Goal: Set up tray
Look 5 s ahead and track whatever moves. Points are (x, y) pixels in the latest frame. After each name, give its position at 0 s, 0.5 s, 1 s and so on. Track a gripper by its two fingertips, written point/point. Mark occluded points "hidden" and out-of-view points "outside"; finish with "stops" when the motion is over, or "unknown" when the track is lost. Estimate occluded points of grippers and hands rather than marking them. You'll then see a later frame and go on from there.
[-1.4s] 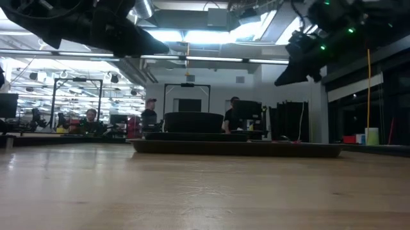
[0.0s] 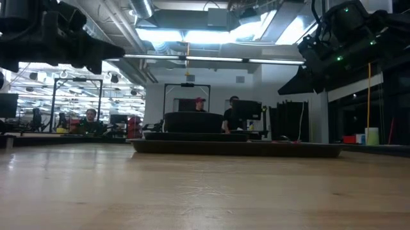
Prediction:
robot's left gripper: (126, 53)/(126, 53) (117, 54)/(117, 54) (114, 60)/(114, 60) stops
robot's right gripper: (277, 94)/(277, 94) (278, 95)/(278, 95) (279, 98)/(279, 98) (273, 85)/(273, 85) (274, 61)/(274, 61) (280, 53)/(279, 54) outside (390, 5)/(388, 7) (353, 44)/(351, 45) stops

